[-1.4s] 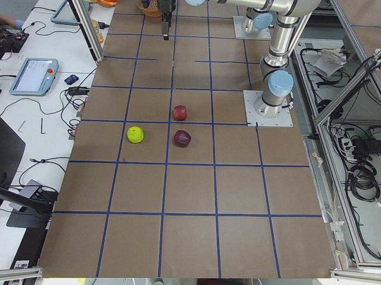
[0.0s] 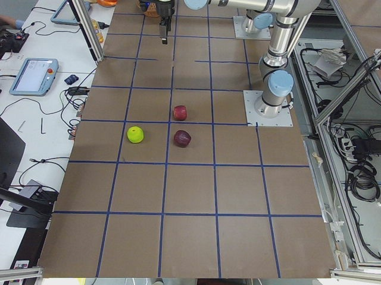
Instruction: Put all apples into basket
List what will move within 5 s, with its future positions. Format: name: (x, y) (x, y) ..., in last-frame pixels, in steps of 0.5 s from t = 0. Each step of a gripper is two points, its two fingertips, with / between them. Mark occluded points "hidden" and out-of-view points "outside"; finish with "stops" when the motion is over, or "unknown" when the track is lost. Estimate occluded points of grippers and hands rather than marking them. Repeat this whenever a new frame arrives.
red apple: (180, 113) (180, 113) (180, 113) (180, 113) (180, 113) (180, 113) (180, 113) (179, 99) (178, 78) (177, 57) (176, 55)
robot's left gripper: (165, 44)/(168, 32) (165, 45)/(168, 33) (166, 44)/(169, 32) (167, 54)/(169, 41) (170, 88)/(172, 75) (174, 108)/(175, 94) (180, 118)/(180, 106) (181, 118)/(181, 107) (175, 89)/(174, 79) (180, 63)/(178, 54) (184, 56)/(181, 48)

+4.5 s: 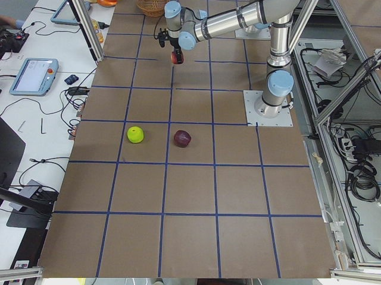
red apple: (177, 58) (176, 55) (176, 52) (176, 49) (176, 49) (176, 49) (175, 46) (168, 33) (162, 20) (158, 12) (157, 7)
robot's left gripper: (180, 64)/(178, 55) (183, 56)/(181, 47) (182, 56)/(178, 48) (179, 53)/(174, 42) (168, 65)/(165, 53) (161, 89)/(161, 77) (163, 124)/(167, 111) (174, 145)/(178, 130) (174, 143)/(180, 129) (177, 141)/(183, 126) (179, 144)/(184, 129)
robot's right gripper: outside outside outside outside (174, 19)/(173, 12) (178, 42)/(175, 35) (181, 53)/(177, 45) (178, 56)/(174, 50) (166, 34)/(164, 28) (154, 6)/(152, 0) (157, 0)/outside

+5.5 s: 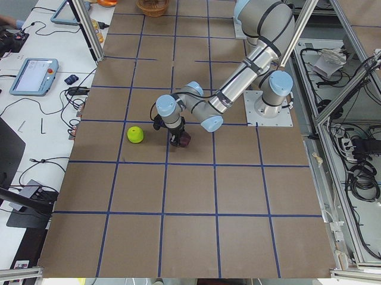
dark purple-red apple: (182, 138) (180, 139) (178, 132) (172, 105) (167, 78) (171, 59) (175, 51) (178, 51) hidden hidden hidden
green and yellow patterned cushion: hidden hidden (13, 115) (19, 116) (24, 117) stops
robot's left gripper: (179, 145)/(183, 131) (176, 143)/(181, 131) (176, 144)/(180, 132) (170, 125)/(173, 114) (163, 83)/(166, 74) (171, 65)/(171, 55) (175, 53)/(173, 43) (179, 53)/(179, 43) (174, 58)/(173, 46) (162, 83)/(162, 70) (149, 115)/(151, 102)
robot's right gripper: outside outside outside (159, 3)/outside (160, 4)/outside outside outside (170, 3)/outside (170, 4)/outside (176, 21)/(176, 12) (179, 44)/(182, 36)

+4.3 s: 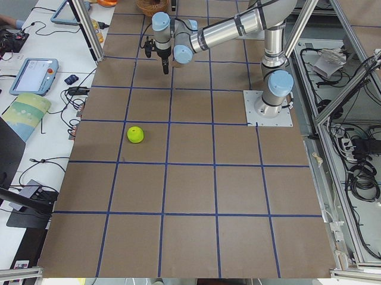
green apple: (135, 135) (135, 135) (135, 135) (135, 135) (137, 130) (139, 120) (147, 100) (161, 71) (172, 48) (175, 49) (178, 51)
robot's left gripper: (166, 74)/(165, 62) (154, 106)/(156, 92) (136, 126)/(139, 113) (135, 139)/(137, 125) (136, 140)/(137, 126) (137, 132)/(138, 120) (147, 104)/(147, 92) (161, 76)/(158, 65) (175, 51)/(172, 42) (185, 50)/(181, 42) (176, 51)/(174, 40)
robot's right gripper: (173, 12)/(173, 3) (178, 39)/(180, 30) (180, 48)/(182, 40) (178, 52)/(180, 45) (178, 56)/(180, 48) (179, 59)/(181, 51) (172, 50)/(173, 43) (153, 15)/(154, 8) (152, 0)/outside outside outside

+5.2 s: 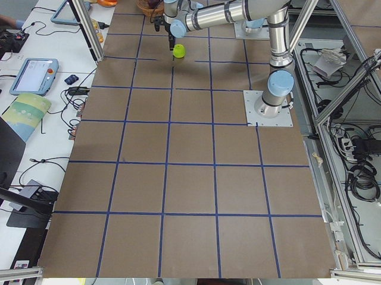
green apple: (179, 51) (179, 51) (179, 51) (179, 51) (176, 47) (164, 30) (153, 13) (150, 9) (148, 6) (146, 3) (146, 3)
robot's left gripper: (171, 51)/(171, 40) (166, 56)/(168, 44) (174, 52)/(177, 40) (178, 48)/(180, 36) (177, 48)/(179, 35) (177, 49)/(179, 36) (176, 49)/(178, 37) (177, 48)/(178, 35) stops
robot's right gripper: (152, 0)/outside (159, 28)/(160, 20) (170, 44)/(172, 35) (175, 52)/(177, 43) (178, 57)/(179, 48) (172, 50)/(172, 43) (153, 19)/(153, 13) (149, 3)/outside (153, 4)/outside outside outside

